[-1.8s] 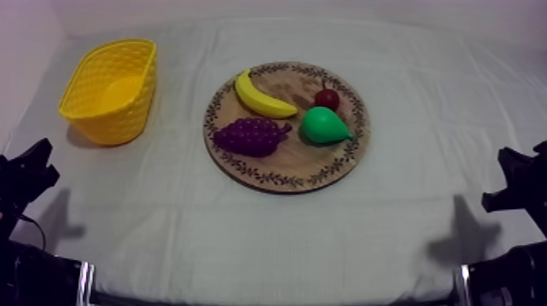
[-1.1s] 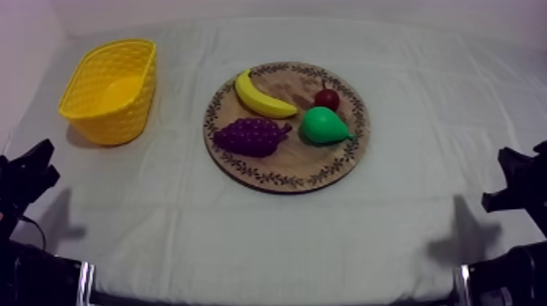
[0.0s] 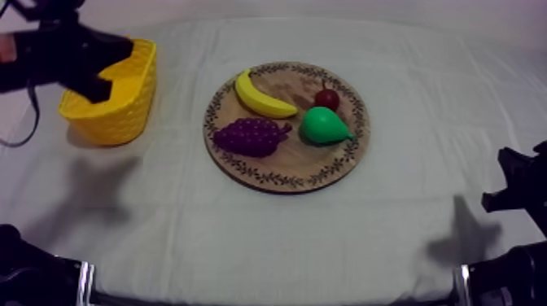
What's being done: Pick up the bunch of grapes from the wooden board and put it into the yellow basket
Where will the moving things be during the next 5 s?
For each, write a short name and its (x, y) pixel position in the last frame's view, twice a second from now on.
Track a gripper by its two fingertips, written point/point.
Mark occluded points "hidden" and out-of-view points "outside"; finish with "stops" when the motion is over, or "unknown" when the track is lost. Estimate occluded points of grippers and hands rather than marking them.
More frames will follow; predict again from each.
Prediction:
robot's left gripper: (126, 61)/(126, 61) (203, 19)/(203, 19) (246, 28)/(246, 28) (238, 56)/(238, 56) (212, 68)/(212, 68) (206, 71)/(211, 113) (197, 77)/(206, 134) (213, 100)/(222, 155) (244, 119)/(253, 170) (253, 121)/(263, 169) (253, 120)/(265, 164)

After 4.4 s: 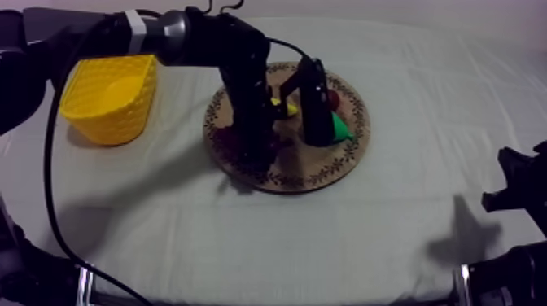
purple bunch of grapes: (250, 142) (250, 141) (250, 139) (250, 137) (225, 116) (167, 92) (112, 85) (109, 87) (105, 89) (109, 91) (122, 93)
robot's left gripper: (253, 121)/(263, 169) (254, 119)/(265, 164) (253, 122)/(264, 162) (255, 125)/(264, 157) (232, 108)/(247, 141) (164, 82)/(192, 106) (88, 62)/(119, 71) (76, 33)/(106, 34) (93, 70)/(121, 71) (100, 92)/(127, 94) (90, 86)/(131, 88)

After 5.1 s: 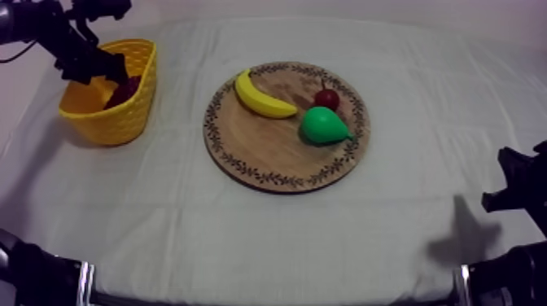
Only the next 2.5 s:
robot's left gripper: (89, 85)/(130, 88) (78, 86)/(110, 87) (65, 118)/(83, 120) (66, 157)/(75, 159) (63, 166)/(67, 167) (48, 158)/(49, 158)

